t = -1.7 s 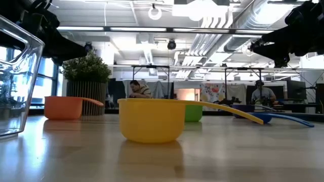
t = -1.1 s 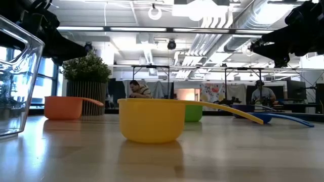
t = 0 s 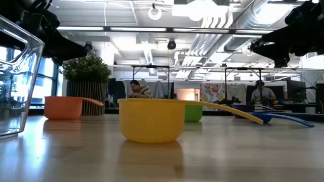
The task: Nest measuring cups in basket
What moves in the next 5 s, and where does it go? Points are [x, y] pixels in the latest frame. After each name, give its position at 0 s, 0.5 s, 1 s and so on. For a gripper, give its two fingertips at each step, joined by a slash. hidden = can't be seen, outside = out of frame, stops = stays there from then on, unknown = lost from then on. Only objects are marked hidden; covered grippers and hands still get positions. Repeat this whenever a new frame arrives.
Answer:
robot's left gripper: [87, 54]/[86, 51] [87, 54]/[86, 51] [87, 54]/[87, 50] [86, 16]/[84, 12] outside [136, 17]/[136, 15] [162, 40]/[161, 40] [175, 65]/[175, 66] [183, 88]/[182, 89] [183, 93]/[182, 94] [184, 101]/[182, 103]

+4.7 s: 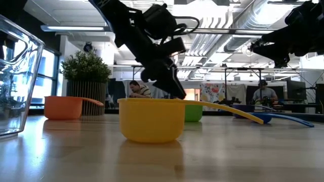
green measuring cup: [192, 112] [191, 111] [189, 109] [168, 96] [133, 74] [96, 63] [74, 68] [73, 70] [74, 78] [75, 87] [81, 90]
orange measuring cup: [66, 107] [66, 107] [66, 107] [66, 107] [66, 107] [66, 107] [66, 107] [66, 107] [69, 107] [72, 107] [78, 107]
robot's left gripper: [185, 96]/[184, 99] [184, 108]/[183, 110] [185, 107]/[184, 108] [168, 94]/[168, 94] [134, 66]/[134, 66] [93, 58]/[93, 58] [73, 63]/[72, 63] [73, 65]/[72, 65] [71, 74]/[70, 74] [74, 85]/[74, 85] [93, 82]/[92, 82]

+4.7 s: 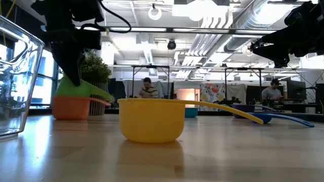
green measuring cup: [76, 90] [84, 90] [92, 90] [95, 93] [95, 93] [97, 93] [100, 92] [103, 91] [101, 92] [99, 93] [97, 93]
orange measuring cup: [73, 107] [81, 107] [89, 108] [94, 108] [94, 108] [96, 108] [98, 108] [101, 108] [100, 108] [98, 108] [96, 108]
robot's left gripper: [81, 86]/[80, 86] [97, 84]/[97, 84] [96, 84]/[95, 84] [96, 85]/[93, 84] [98, 85]/[91, 84] [96, 85]/[92, 84] [96, 84]/[95, 84] [100, 82]/[99, 82] [99, 82]/[96, 82] [94, 84]/[88, 83] [96, 77]/[91, 76]

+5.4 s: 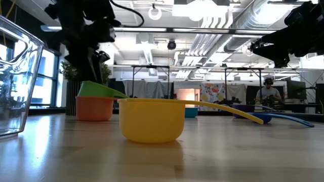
green measuring cup: [97, 93] [96, 105] [96, 105] [98, 105] [101, 105] [110, 104] stops
orange measuring cup: [96, 108] [96, 108] [96, 108] [98, 108] [101, 108] [110, 108] stops
robot's left gripper: [100, 84]/[95, 84] [103, 95]/[99, 94] [90, 83]/[87, 81] [71, 93]/[68, 91] [82, 98]/[79, 97] [96, 97]/[94, 95] [107, 75]/[106, 72] [124, 53]/[124, 48] [139, 27]/[140, 21] [135, 5]/outside outside
robot's right gripper: [261, 41]/[252, 52] [261, 41]/[252, 52] [261, 41]/[252, 52] [261, 41]/[252, 52] [261, 41]/[252, 52] [261, 41]/[252, 52] [261, 41]/[252, 52] [261, 41]/[252, 52] [259, 40]/[252, 50] [254, 21]/[250, 38] outside/[263, 1]

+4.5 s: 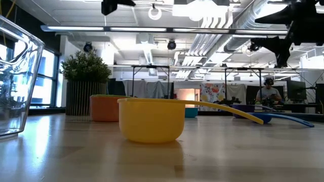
purple measuring cup: [245, 111] [245, 111] [245, 111] [245, 111] [245, 111] [245, 111] [245, 111] [245, 111] [245, 108] [244, 105] [238, 97]
robot's left gripper: [135, 5]/outside outside outside outside outside outside outside outside outside outside outside
robot's right gripper: [254, 21]/[250, 38] outside/[263, 1] outside/[255, 6] [248, 31]/[258, 36] [237, 60]/[246, 63] [229, 88]/[238, 87] [234, 106]/[242, 103] [237, 109]/[242, 107] [239, 108]/[239, 108] [241, 103]/[241, 103] [232, 89]/[232, 89]

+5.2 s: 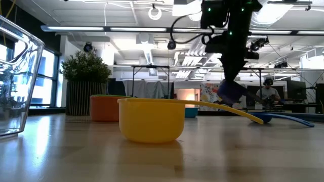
green measuring cup: [110, 105] [110, 105] [110, 105] [110, 105] [110, 105] [119, 106] [134, 106] [141, 106] stops
orange measuring cup: [110, 109] [110, 109] [110, 109] [110, 109] [110, 109] [119, 109] [134, 109] [141, 109] stops
purple measuring cup: [233, 93] [214, 79] [195, 44] [195, 36] [195, 36] [194, 36] [194, 36] [189, 29] [179, 15] [159, 11] [153, 27]
robot's left gripper: outside [87, 28]/[89, 22] [85, 50]/[88, 44] [84, 67]/[89, 62] [80, 94]/[85, 92] [88, 110]/[94, 109] [108, 112]/[115, 108] [116, 91]/[122, 86] [118, 54]/[122, 47] [113, 20]/[115, 11] [109, 21]/[110, 12]
robot's right gripper: [227, 82]/[227, 82] [209, 66]/[210, 66] [194, 32]/[194, 32] [194, 25]/[194, 25] [194, 25]/[194, 25] [194, 25]/[194, 25] [194, 25]/[194, 25] [192, 21]/[192, 21] [181, 1]/[181, 1] outside [148, 16]/[148, 16]

